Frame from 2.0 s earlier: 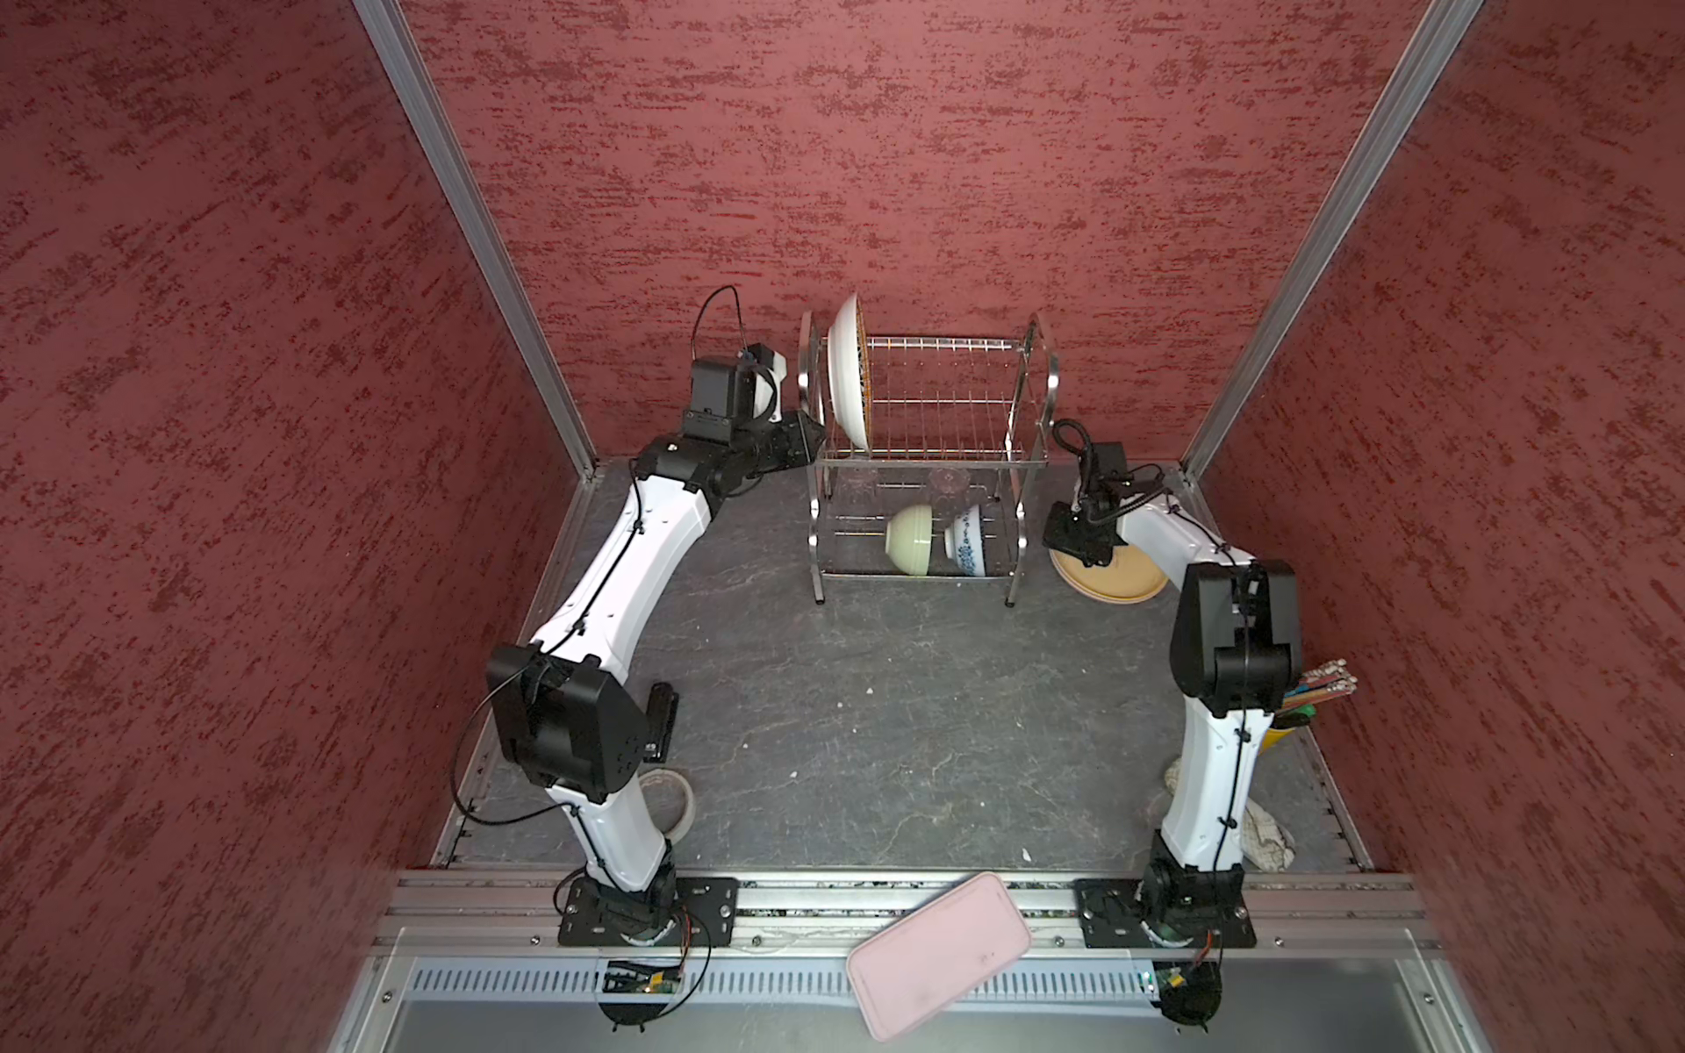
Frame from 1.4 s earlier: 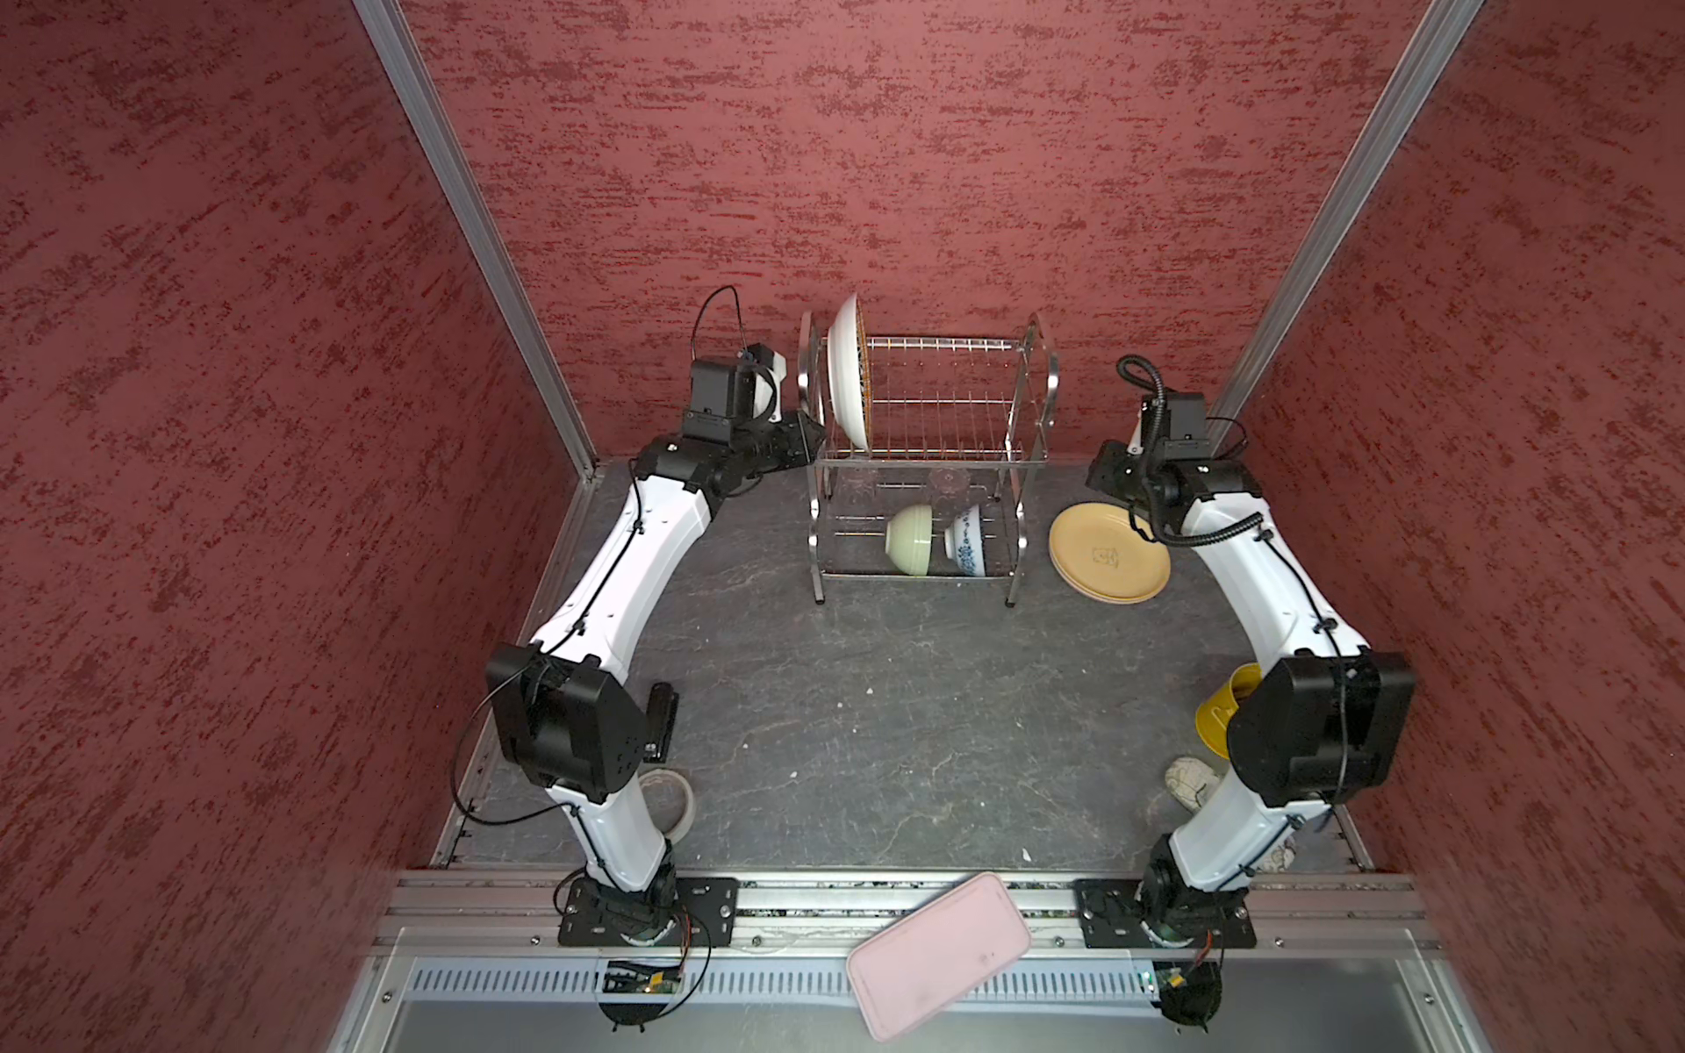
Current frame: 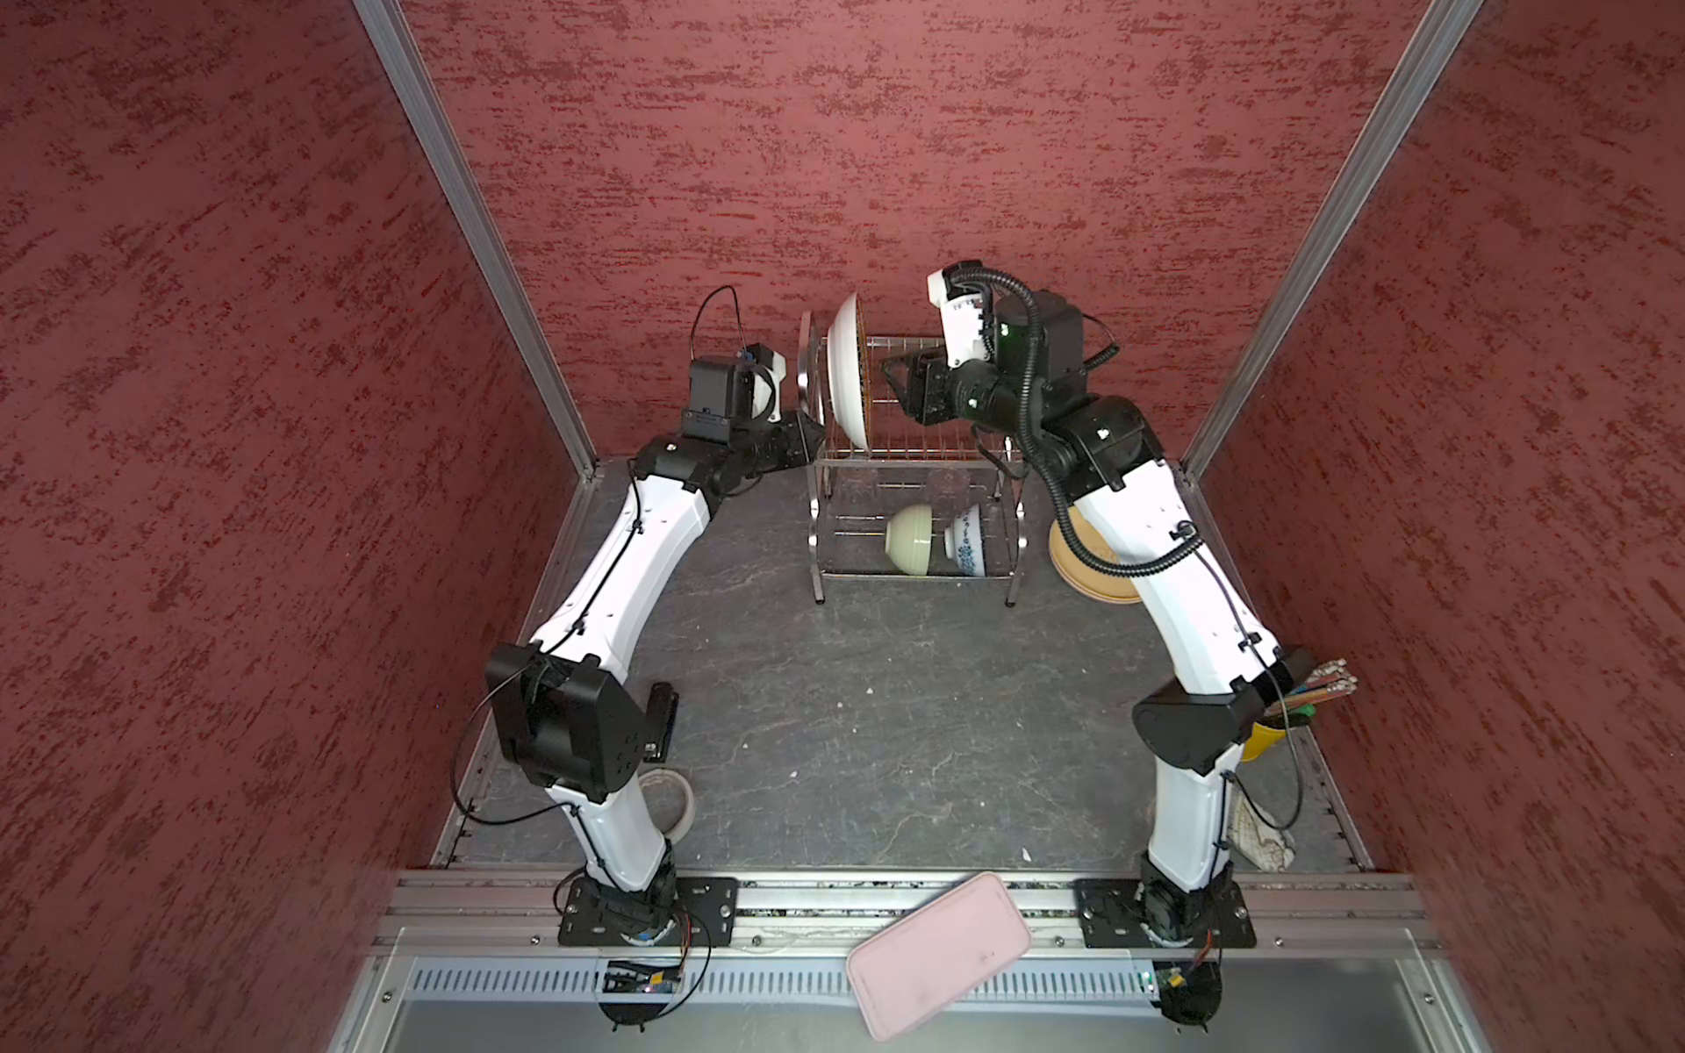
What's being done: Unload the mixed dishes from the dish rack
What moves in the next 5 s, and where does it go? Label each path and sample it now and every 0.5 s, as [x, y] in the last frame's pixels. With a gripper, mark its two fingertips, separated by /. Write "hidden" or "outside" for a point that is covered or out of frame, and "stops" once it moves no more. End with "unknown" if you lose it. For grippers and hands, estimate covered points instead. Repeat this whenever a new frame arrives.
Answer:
black-and-white patterned plate: [848, 371] [848, 371] [848, 371] [852, 370] [855, 369] [853, 369] [855, 369] [858, 367] [858, 365] [866, 356] [879, 345]
robot's right gripper: [887, 363]/[918, 356] [855, 384]/[881, 378] [841, 388]/[862, 384] [840, 386]/[848, 385] [846, 380]/[849, 379] [846, 379]/[849, 378] [849, 377]/[852, 377] [853, 373]/[856, 372] [853, 372]/[856, 371] [853, 375]/[856, 373] [873, 360]/[877, 359]

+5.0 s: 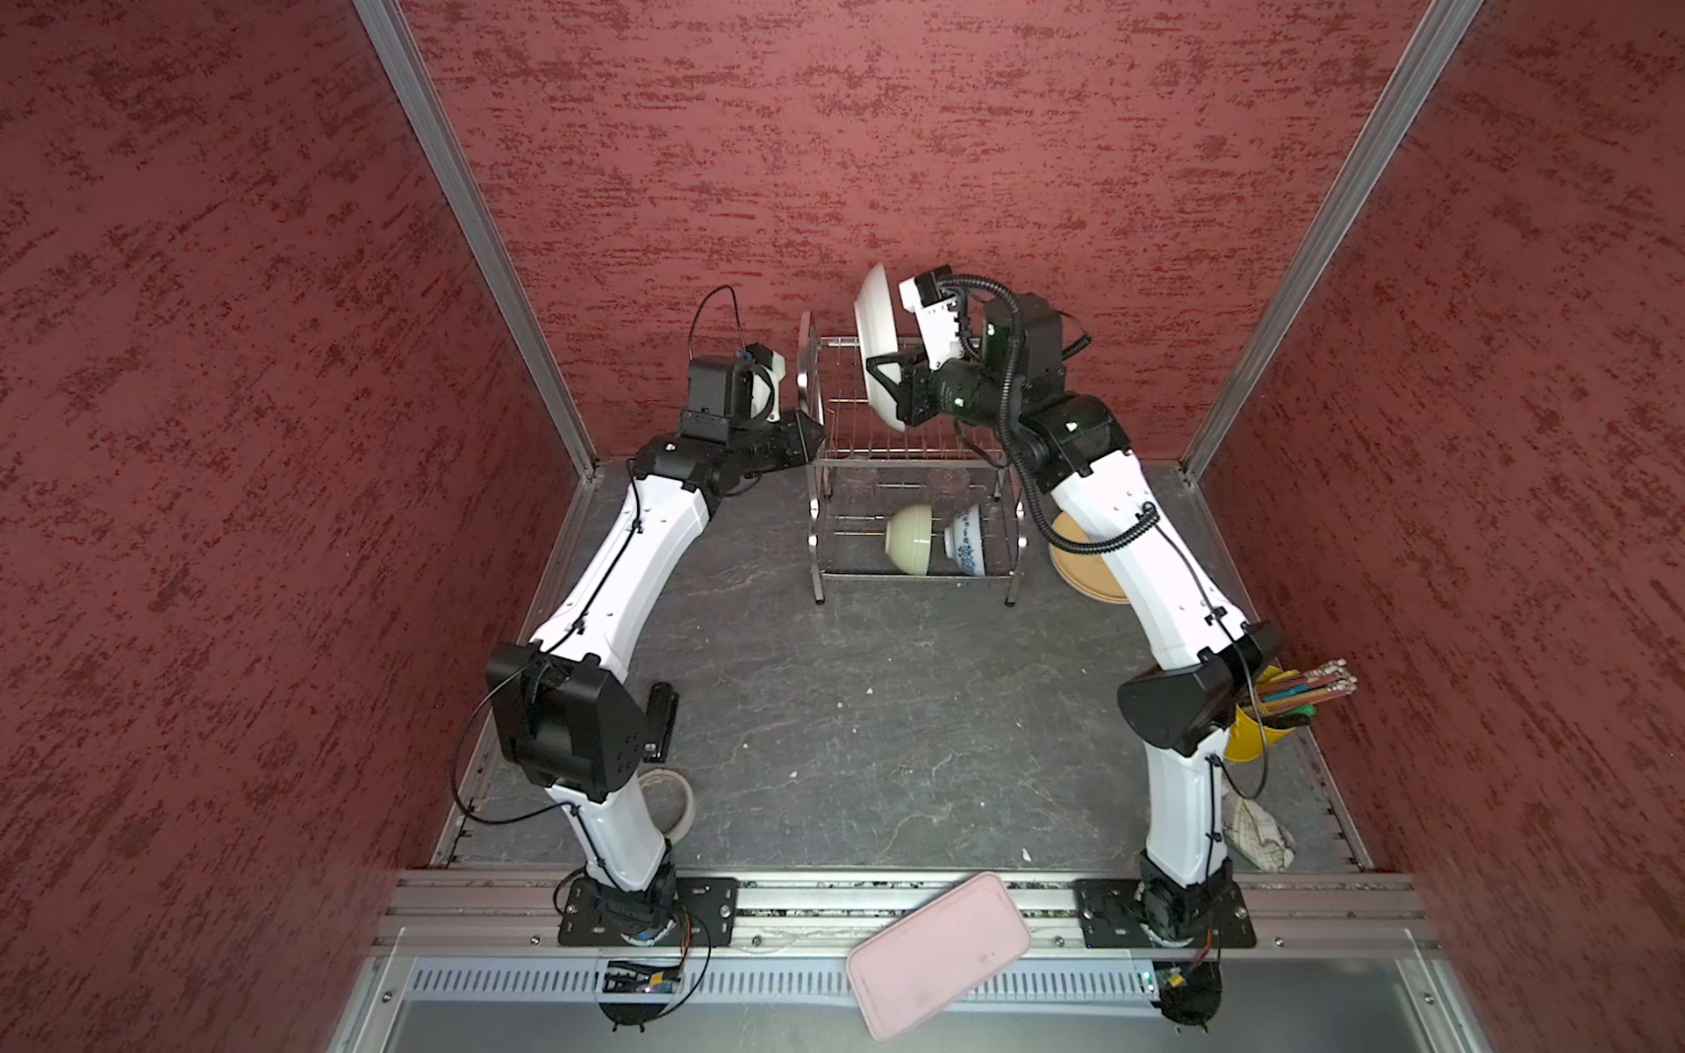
black-and-white patterned plate: [879, 345] [893, 324] [956, 290] [1034, 253] [1124, 247] [1230, 309] [1175, 392] [1143, 460] [1135, 511] [1127, 540] [1123, 547]
robot's right gripper: [873, 360]/[877, 359] [890, 348]/[894, 346] [941, 326]/[945, 323] [989, 311]/[993, 308] [1056, 292]/[1061, 290] [1166, 325]/[1171, 325] [1120, 425]/[1124, 425] [1112, 482]/[1116, 482] [1104, 493]/[1108, 494] [1088, 516]/[1092, 516] [1086, 519]/[1090, 520]

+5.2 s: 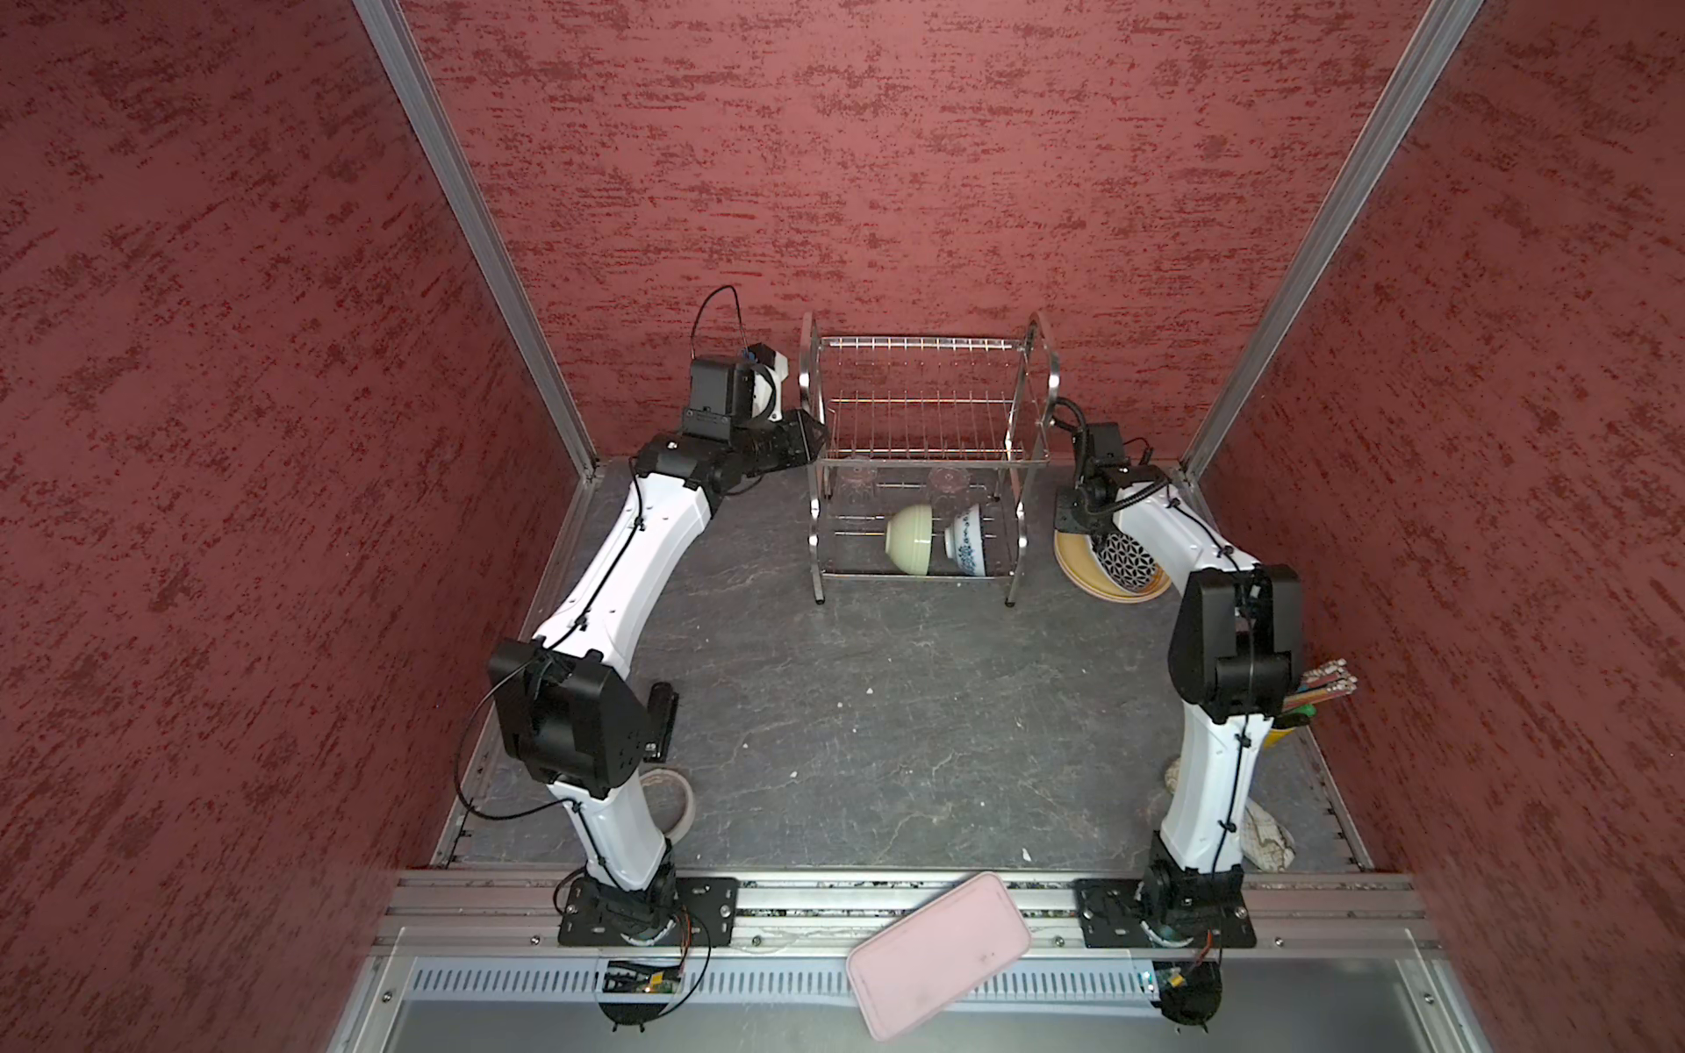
robot's left gripper: [809, 437]/[824, 434] [810, 437]/[825, 434] [810, 438]/[826, 434] [808, 440]/[828, 436] [797, 453]/[824, 448] [793, 457]/[827, 451] [778, 484]/[821, 477] [763, 549]/[802, 541] [788, 552]/[816, 543] [806, 542]/[823, 537] [815, 535]/[824, 534]
robot's right gripper: [1081, 518]/[1087, 519] [1067, 535]/[1079, 537] [1059, 545]/[1081, 549] [1061, 536]/[1088, 540] [1078, 522]/[1106, 529] [1075, 528]/[1106, 535] [1065, 521]/[1096, 527] [1043, 547]/[1068, 548] [993, 565]/[1008, 563] [981, 565]/[994, 564] [974, 572]/[992, 571]

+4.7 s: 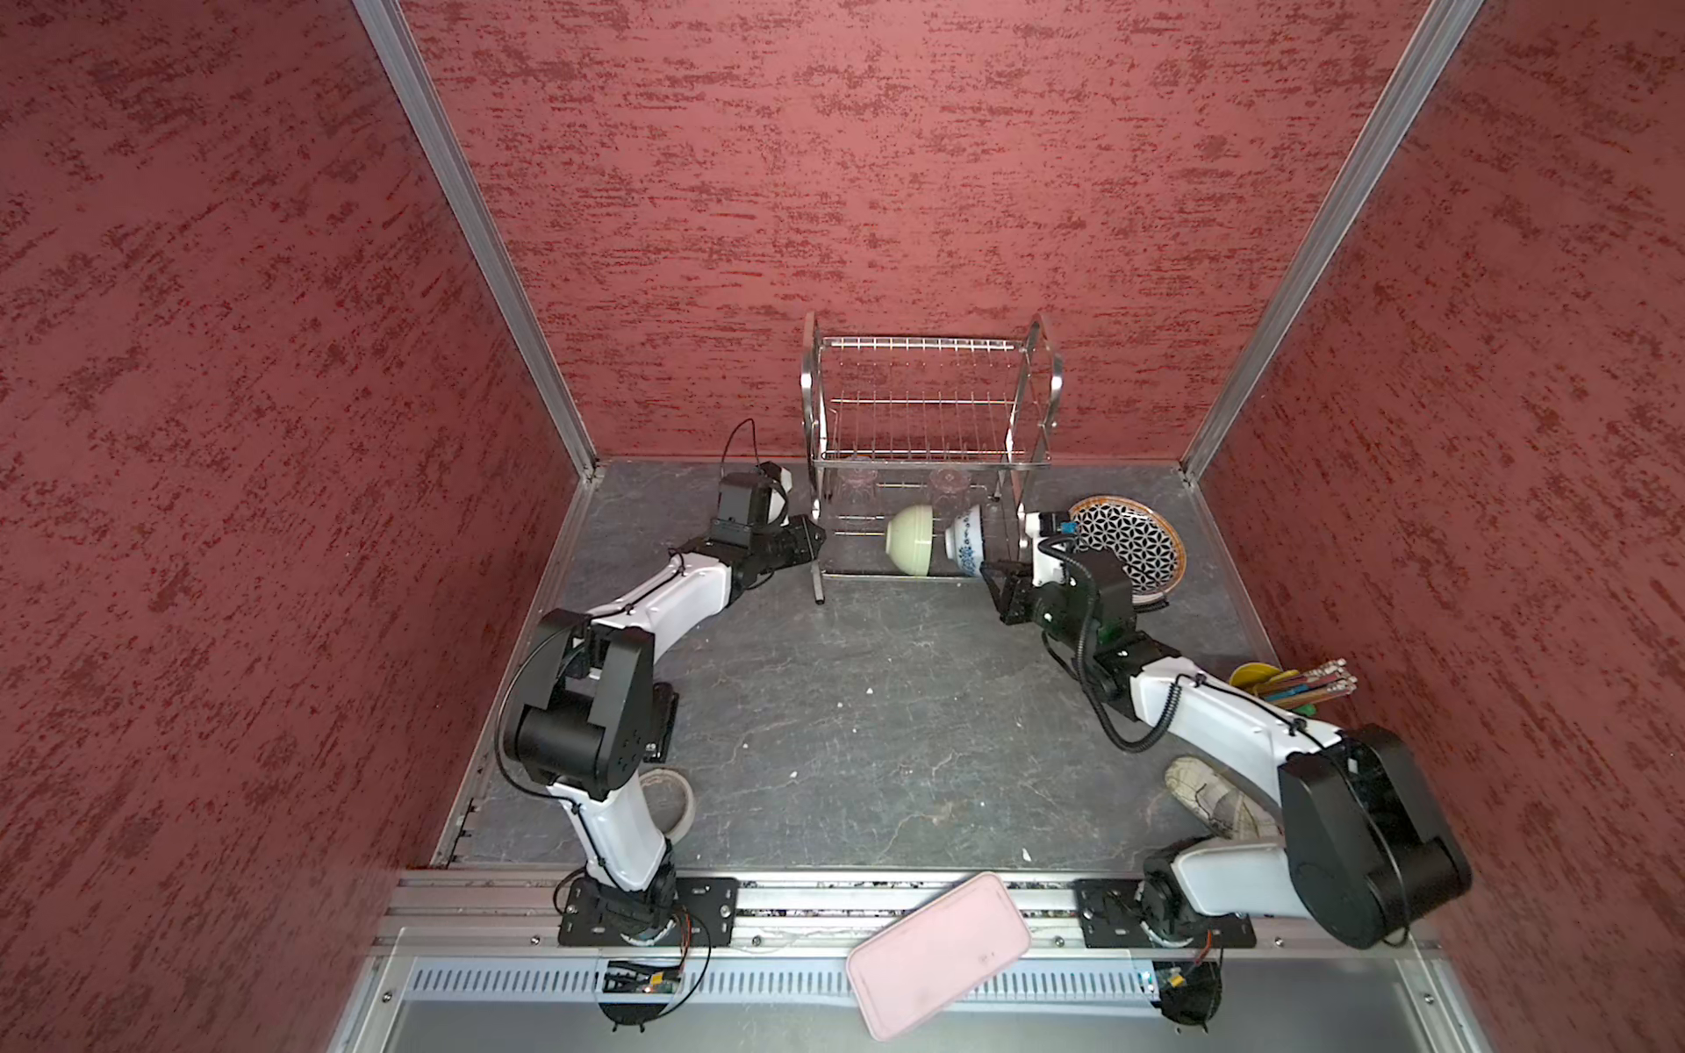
robot's right gripper: [980, 566]/[994, 565] [970, 566]/[990, 565] [968, 542]/[989, 541] [965, 540]/[984, 539] [963, 540]/[973, 541] [972, 531]/[974, 531] [978, 536]/[979, 536] [987, 536]/[988, 536] stops

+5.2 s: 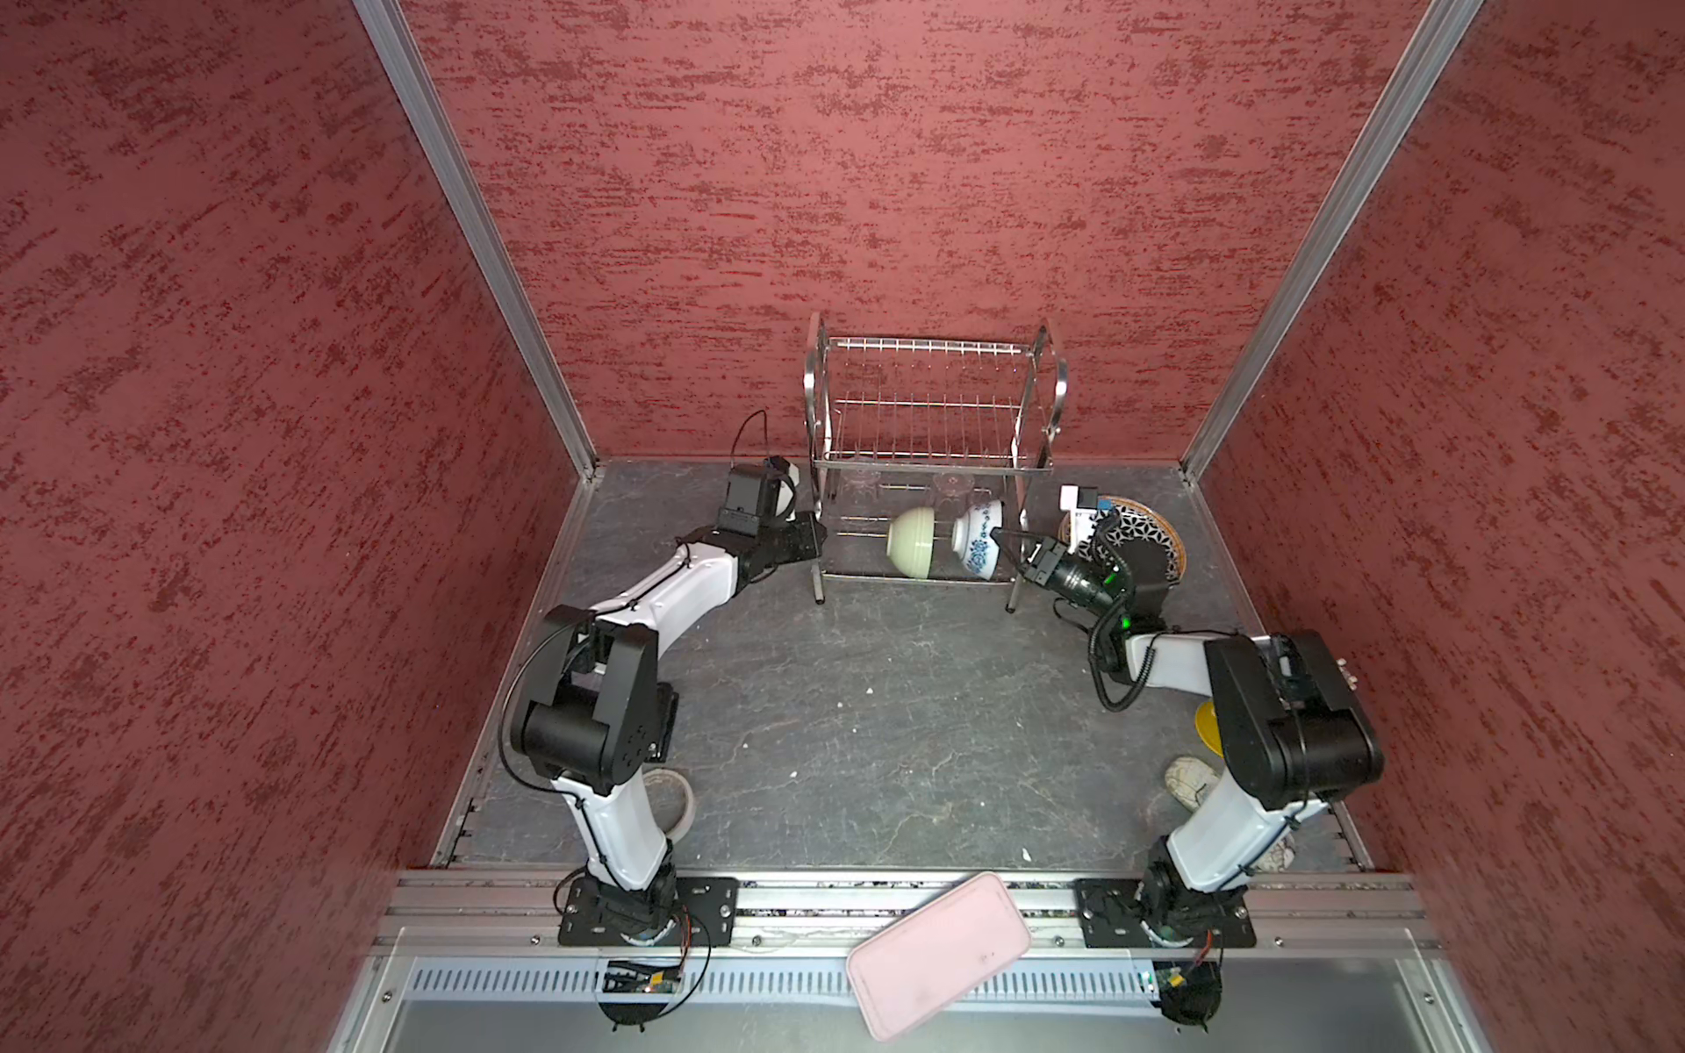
blue-and-white bowl: [979, 537] [989, 572] [998, 608] [1019, 636] [1054, 650] stops
robot's right gripper: [994, 529]/[995, 529] [985, 563]/[985, 563] [979, 603]/[980, 603] [999, 628]/[1001, 628] [1024, 639]/[1026, 639] [1023, 631]/[1024, 631] [1024, 628]/[1025, 628] [1022, 648]/[1040, 648] [1019, 615]/[1051, 619] [984, 590]/[1010, 590] [940, 574]/[959, 574]

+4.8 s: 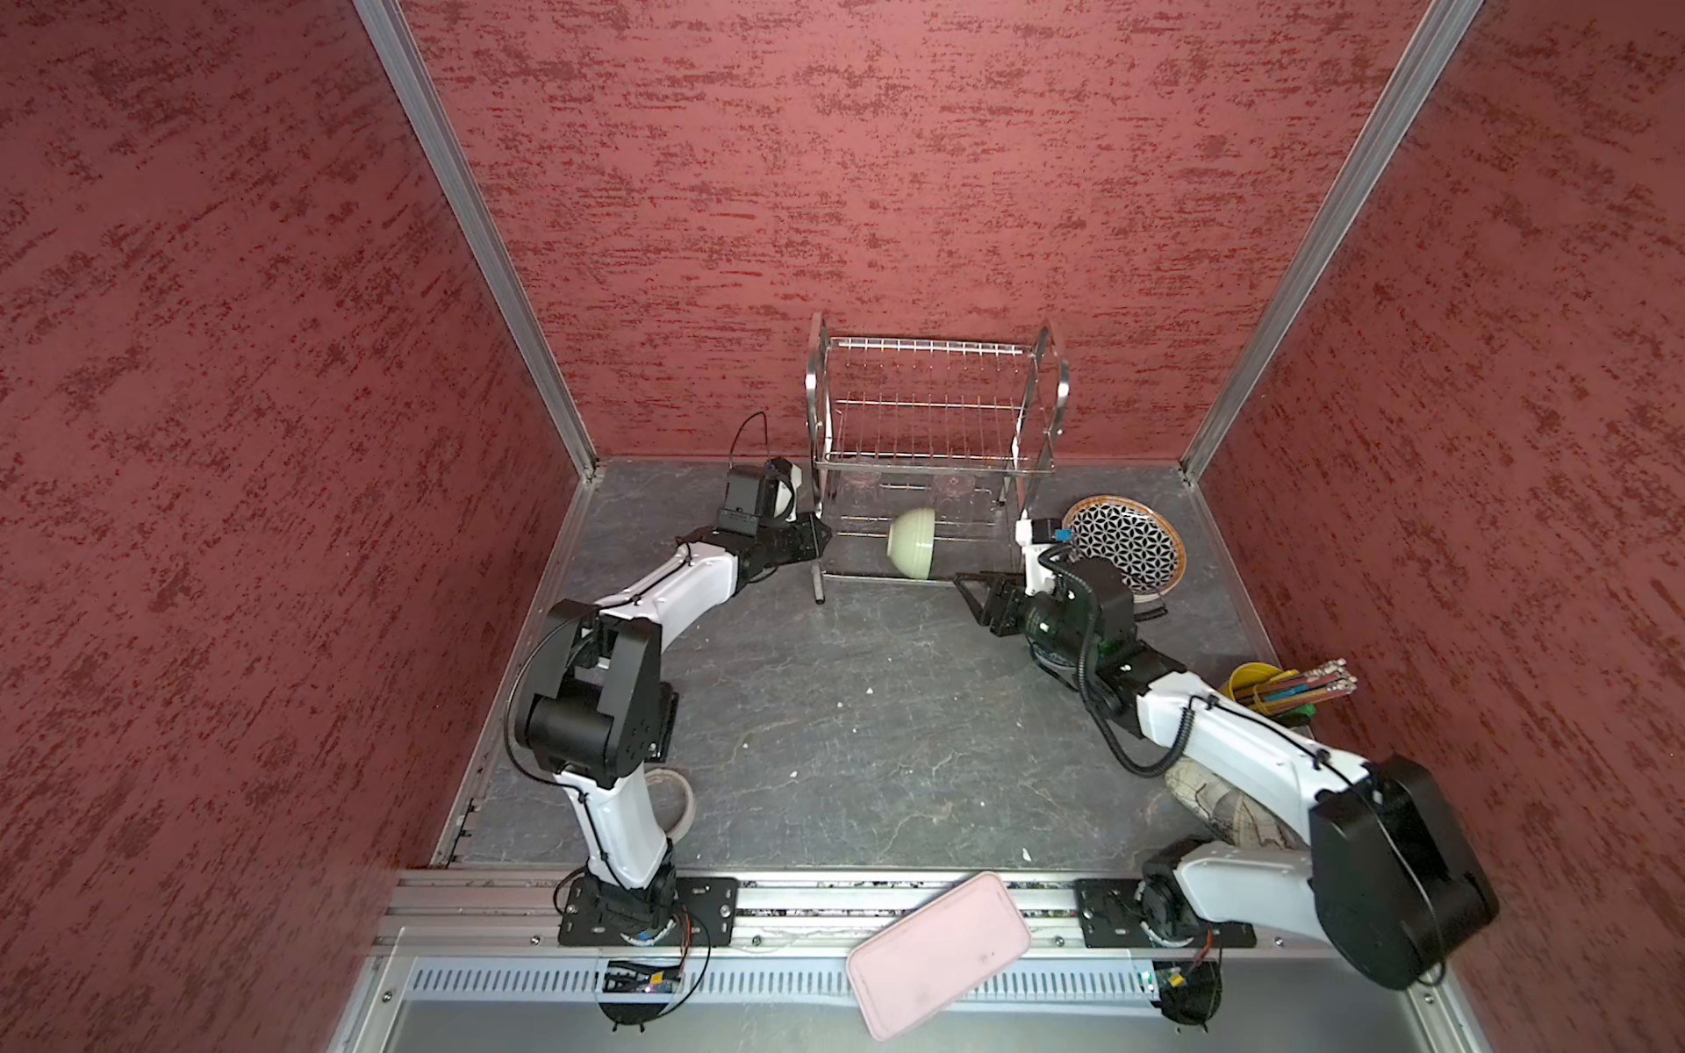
robot's right gripper: [956, 578]/[977, 577] [934, 568]/[950, 568] [929, 546]/[941, 547] [927, 542]/[940, 544] [920, 539]/[932, 541] [914, 535]/[922, 537] [912, 532]/[915, 533] [916, 534]/[918, 534] [924, 535]/[924, 536] [929, 535]/[929, 536] [927, 521]/[927, 521]

